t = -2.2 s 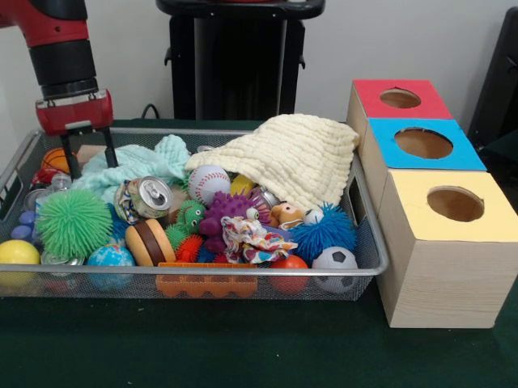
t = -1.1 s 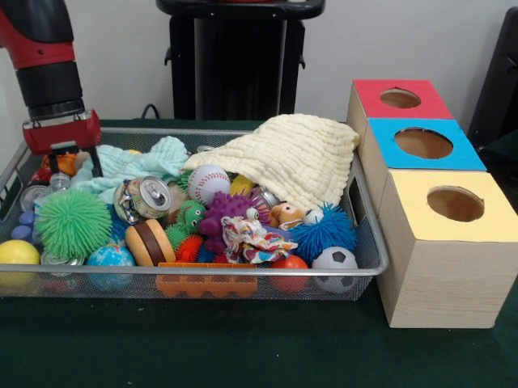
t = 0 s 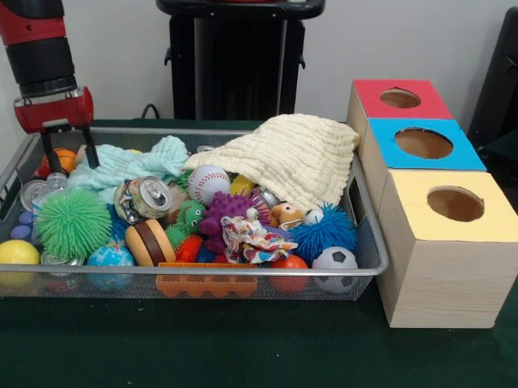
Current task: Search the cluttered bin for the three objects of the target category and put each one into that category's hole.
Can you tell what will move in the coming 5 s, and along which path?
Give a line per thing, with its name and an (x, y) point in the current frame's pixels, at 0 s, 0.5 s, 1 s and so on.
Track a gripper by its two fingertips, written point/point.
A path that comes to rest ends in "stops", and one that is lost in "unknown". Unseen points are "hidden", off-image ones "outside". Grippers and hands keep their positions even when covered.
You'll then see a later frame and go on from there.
gripper: (86, 164)/(59, 170) (69, 151)/(41, 156) (76, 153)/(48, 158) (102, 161)/(74, 167) (114, 164)/(87, 171) (121, 172)/(95, 180) (114, 177)/(88, 185) (98, 171)/(70, 179) (56, 137)/(24, 143) (47, 129)/(14, 135) (68, 142)/(38, 149)

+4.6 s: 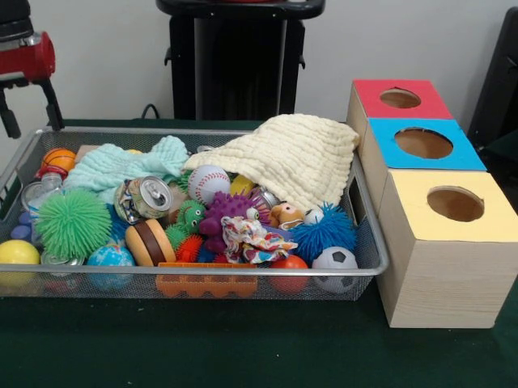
gripper: (47, 130)/(15, 136) (74, 145)/(44, 152) (102, 165)/(74, 174) (115, 174)/(89, 183) (101, 168)/(73, 177) (47, 142)/(15, 147) (28, 130)/outside (19, 134)/outside outside outside (7, 148)/outside

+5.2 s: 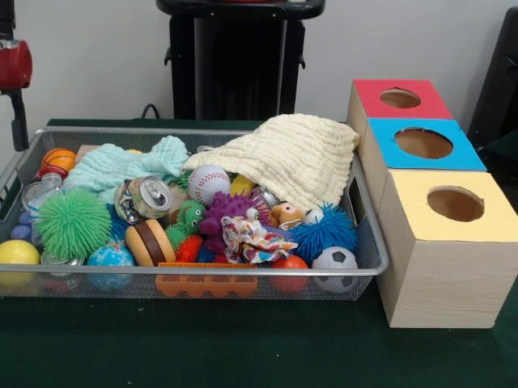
gripper: (8, 149)/outside (49, 175)/(15, 179) (76, 199)/(44, 205) (85, 211)/(54, 218) (80, 211)/(49, 218) (58, 201)/(27, 207) (59, 197)/(28, 204) (68, 199)/(38, 206) (76, 198)/(46, 205) (71, 199)/(41, 207) (64, 203)/(33, 211)

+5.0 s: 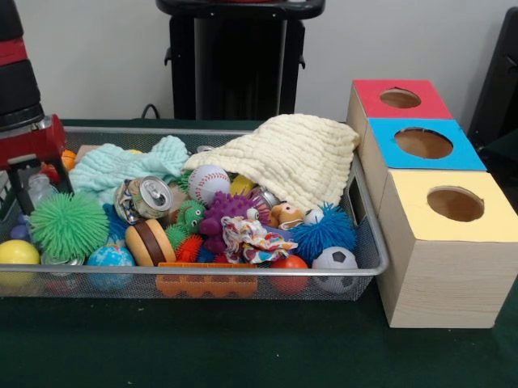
green spiky ball: (70, 226) (69, 228) (69, 228) (69, 228) (67, 223) (57, 209) (40, 200) (48, 196) (89, 179) (123, 162) (172, 146)
mint green cloth: (122, 171) (122, 171) (122, 171) (122, 171) (122, 171) (122, 172) (121, 175) (121, 175) (120, 175) (119, 177) (113, 180)
clear plastic bottle: (45, 205) (45, 205) (42, 205) (42, 205) (41, 201) (31, 194) (26, 194) (30, 194) (36, 194) stops
gripper: (62, 206)/(31, 214) (61, 211)/(39, 217) (54, 213)/(54, 213) (55, 213)/(55, 213) (52, 204)/(52, 204) (39, 188)/(39, 188) (25, 177)/(25, 177) (42, 167)/(42, 167) (84, 153)/(84, 153) (134, 139)/(134, 139) (172, 120)/(172, 120)

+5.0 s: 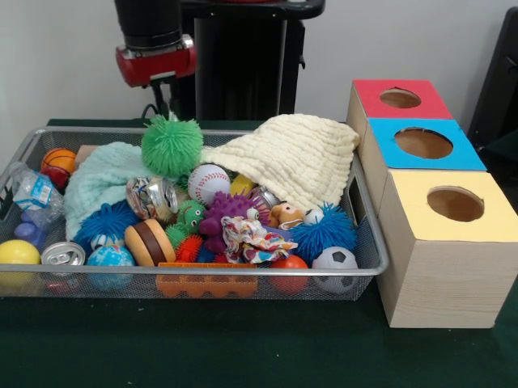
green spiky ball: (172, 146) (186, 139) (180, 139) stops
gripper: (168, 122)/(168, 122) (187, 113)/(177, 115) (188, 111)/(161, 116) (174, 107)/(147, 111) (132, 106)/(104, 110) (115, 120)/(87, 124) (114, 129)/(85, 134) (99, 120)/(70, 126) (69, 129)/(37, 134) (42, 150)/(9, 155) (41, 168)/(8, 173)

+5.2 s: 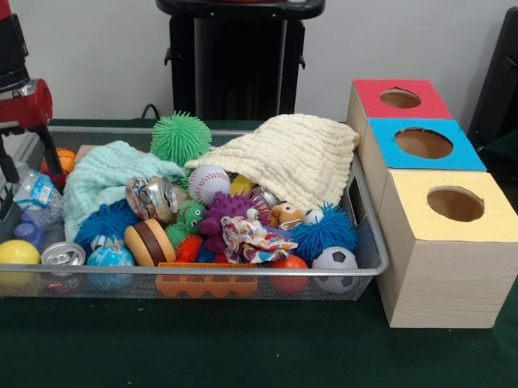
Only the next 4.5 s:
gripper: (46, 174)/(14, 180) (63, 194)/(32, 200) (74, 211)/(44, 218) (85, 219)/(55, 227) (80, 226)/(49, 233) (84, 211)/(52, 220) (69, 196)/(36, 205) (43, 212)/(6, 221) (56, 231)/(19, 242) (27, 190)/outside

